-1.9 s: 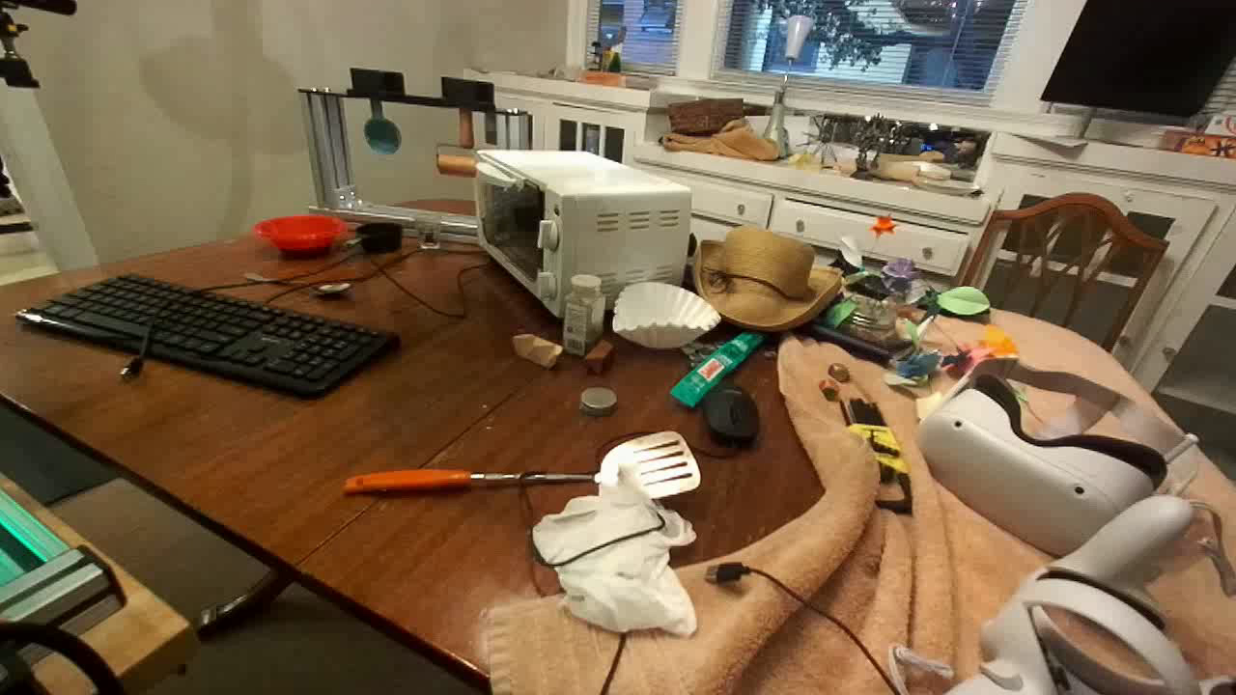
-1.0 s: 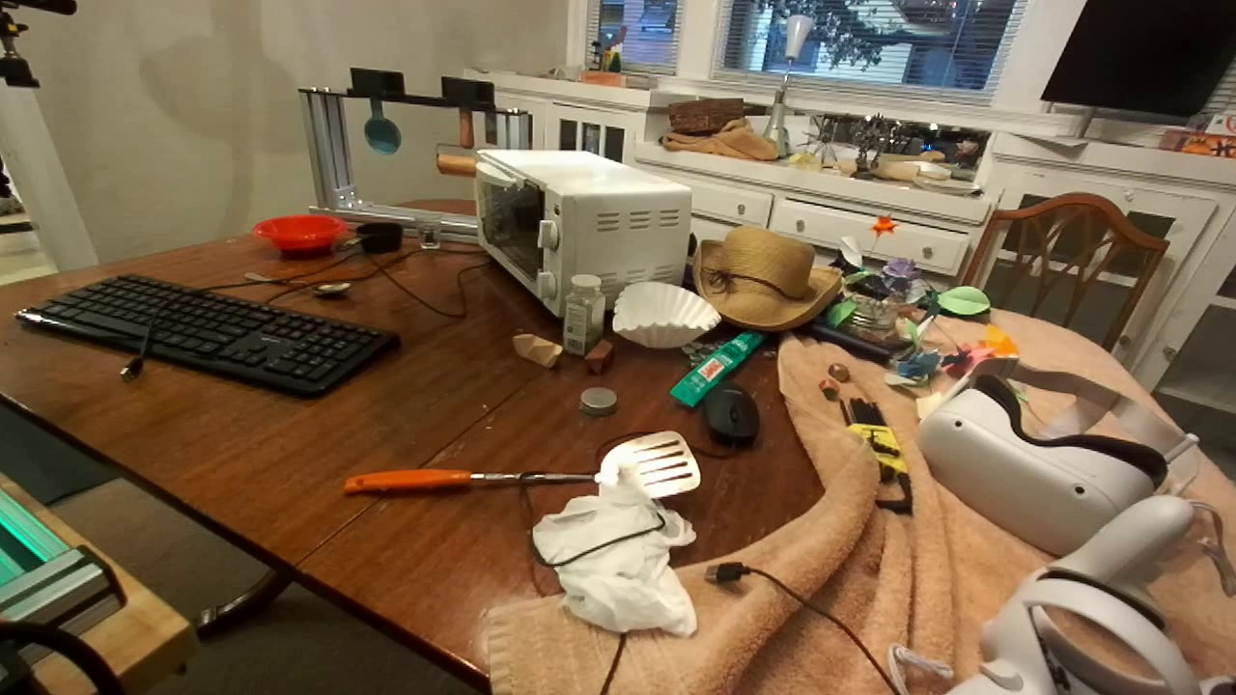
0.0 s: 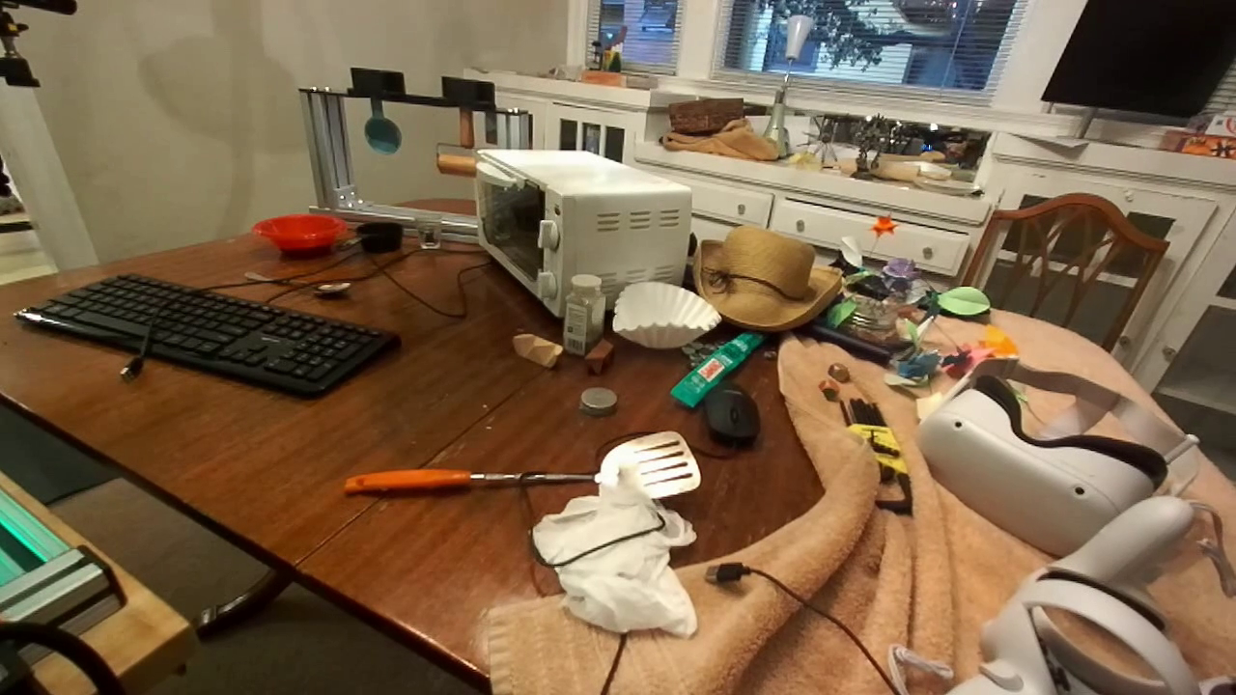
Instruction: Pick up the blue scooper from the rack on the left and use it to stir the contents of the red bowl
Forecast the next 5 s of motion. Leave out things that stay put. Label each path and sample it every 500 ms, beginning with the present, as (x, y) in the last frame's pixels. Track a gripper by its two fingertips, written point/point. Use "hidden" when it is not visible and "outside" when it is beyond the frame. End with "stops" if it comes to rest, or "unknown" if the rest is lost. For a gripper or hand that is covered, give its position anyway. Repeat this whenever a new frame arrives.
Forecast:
gripper: outside outside outside outside outside (363, 9)/(312, 9) (370, 37)/(320, 36) (383, 54)/(335, 52) (386, 57)/(339, 55) (391, 63)/(344, 60) (396, 73)/(350, 70)

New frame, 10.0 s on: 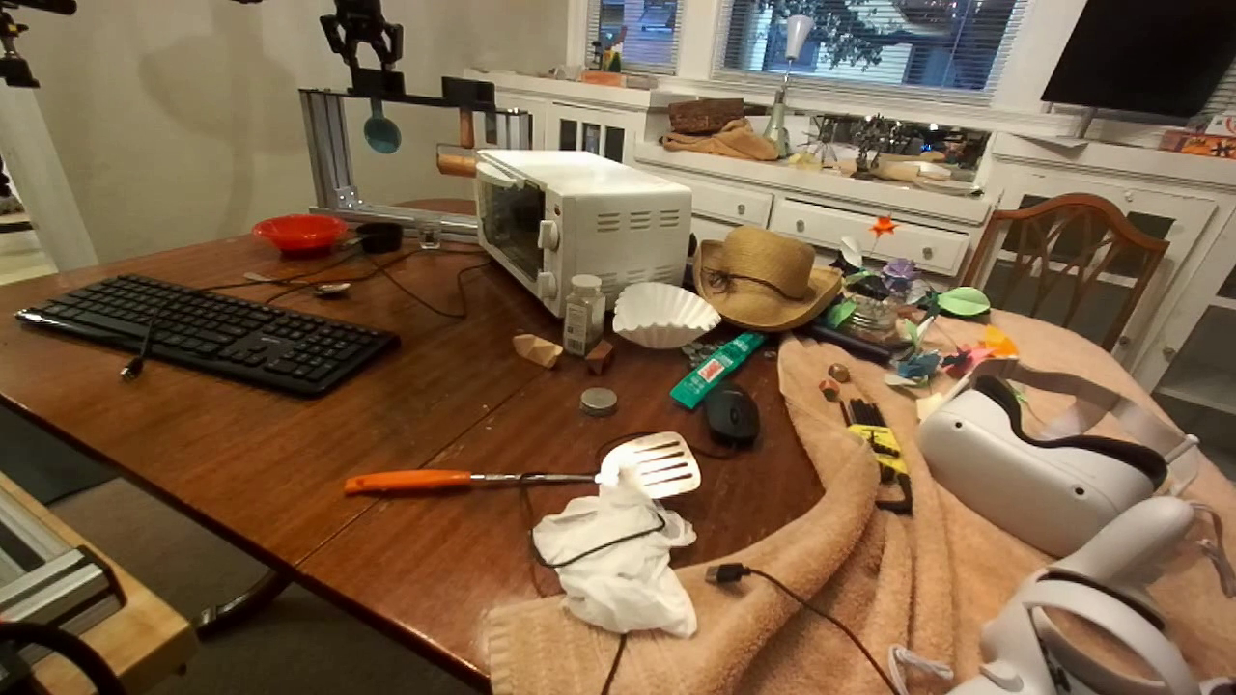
blue scooper with black grip block: (379, 110) (377, 94) (364, 93) (350, 93) (342, 105) (333, 120) (323, 135) (313, 151) (302, 172) (304, 189) (300, 195)
gripper: (389, 83)/(361, 80) (385, 66)/(357, 62) (375, 69)/(347, 64) (363, 66)/(333, 60) (355, 76)/(327, 66) (342, 90)/(313, 78) (339, 108)/(310, 96) (329, 131)/(299, 118) (318, 155)/(287, 141) (322, 171)/(289, 158) (321, 179)/(287, 167)

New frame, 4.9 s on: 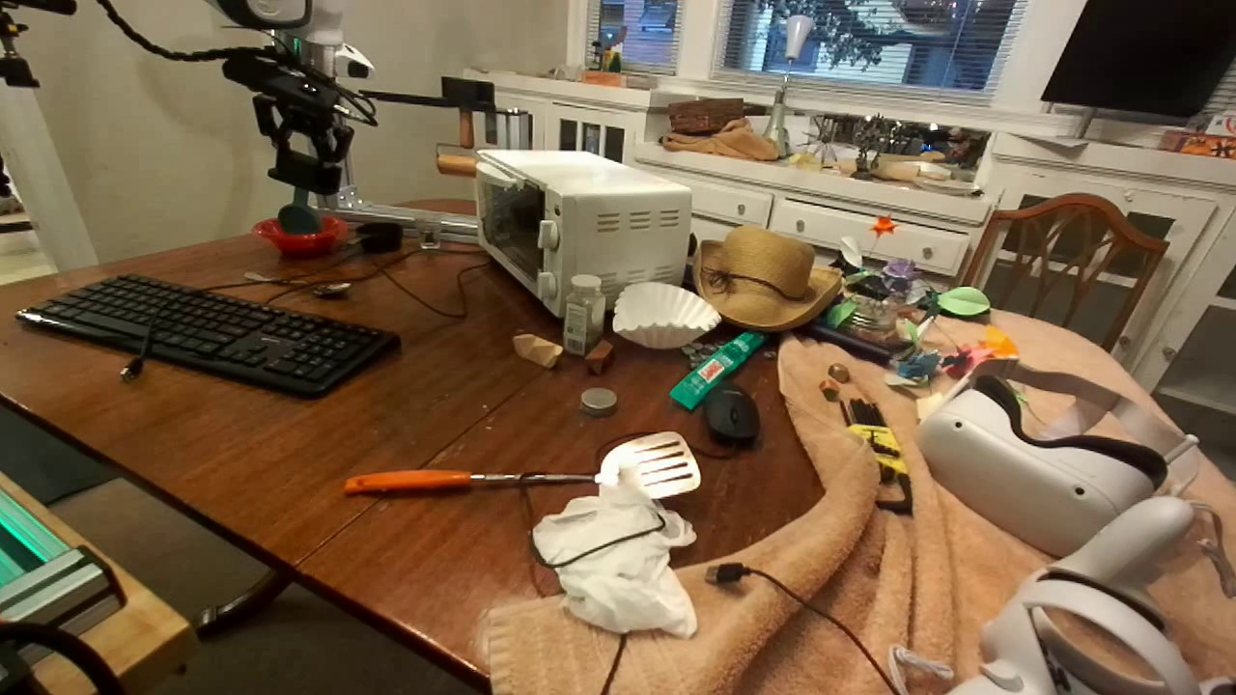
blue scooper with black grip block: (301, 195) (294, 196) (286, 198) (286, 199) (308, 200) (300, 201) (283, 200) (287, 199) (299, 199) (287, 199) (275, 199)
gripper: (321, 178)/(286, 166) (321, 186)/(286, 175) (304, 185)/(268, 174) (305, 182)/(269, 171) (324, 186)/(290, 177) (322, 184)/(288, 177) (291, 180)/(255, 170) (306, 180)/(272, 170) (325, 182)/(291, 175) (302, 179)/(267, 171) (283, 179)/(247, 167)

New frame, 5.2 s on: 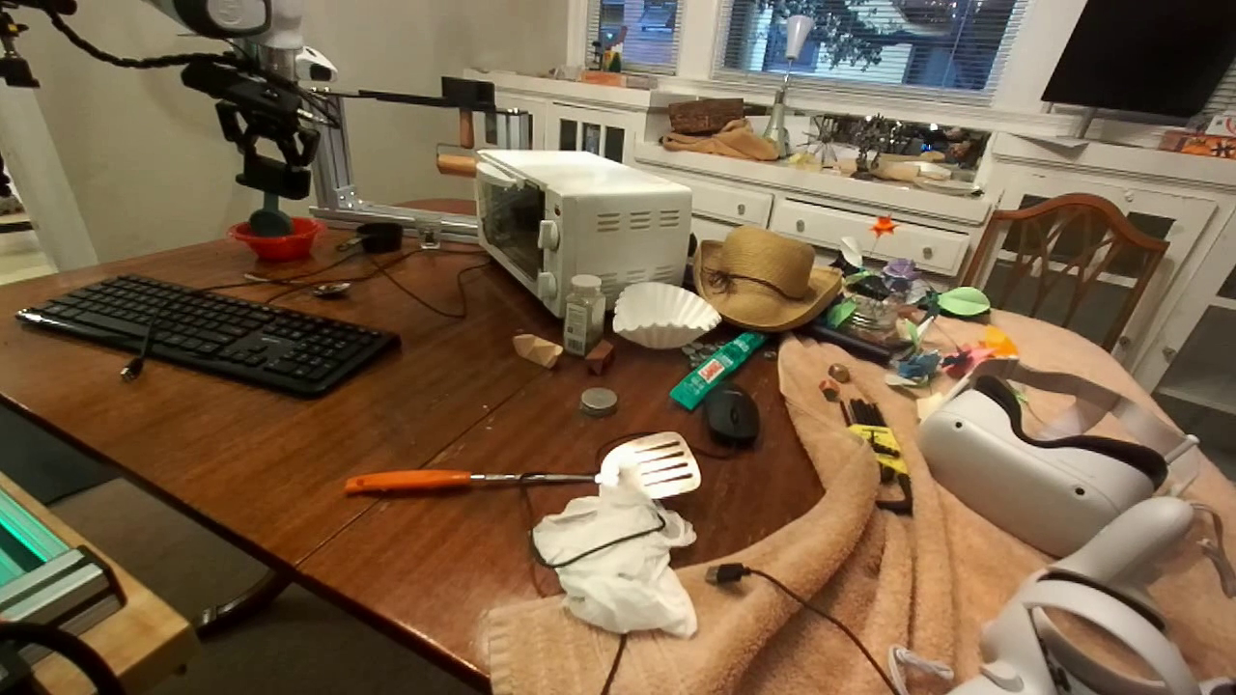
blue scooper with black grip block: (270, 199) (296, 201) (302, 203) (280, 202) (282, 184) (286, 176) (284, 177) (289, 179) (305, 190) (303, 192) (291, 187)
red bowl: (276, 237) (292, 236) (301, 240) (290, 241) stops
gripper: (289, 182)/(254, 171) (312, 185)/(277, 176) (319, 185)/(284, 179) (298, 184)/(262, 175) (300, 169)/(265, 156) (305, 160)/(267, 146) (305, 160)/(267, 145) (308, 167)/(270, 152) (326, 172)/(289, 157) (319, 180)/(280, 165) (300, 171)/(259, 157)

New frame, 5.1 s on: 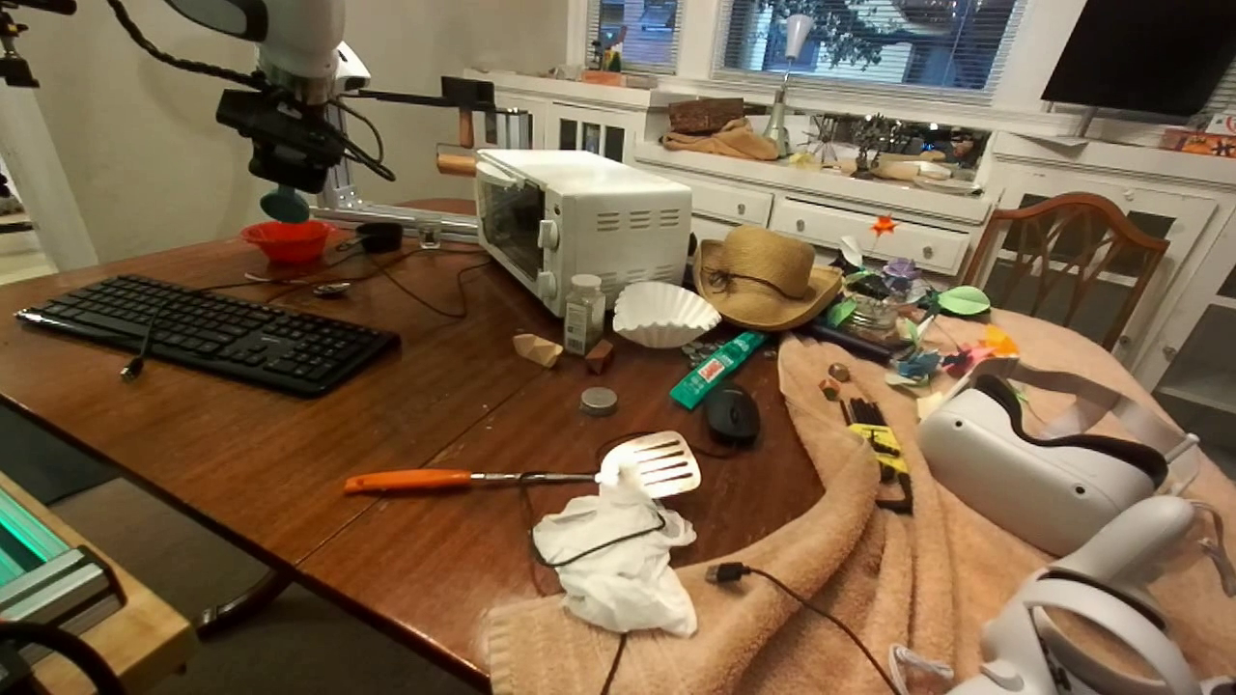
blue scooper with black grip block: (288, 185) (296, 184) (294, 182) (293, 187) (287, 186) (287, 163) (305, 142) (333, 134) (346, 124) (357, 115) (363, 110)
gripper: (306, 175)/(266, 161) (311, 170)/(271, 158) (307, 170)/(267, 157) (310, 176)/(270, 163) (303, 171)/(265, 157) (298, 146)/(260, 135) (317, 108)/(280, 102) (351, 109)/(318, 106) (361, 87)/(330, 85) (373, 78)/(342, 75) (372, 76)/(341, 73)

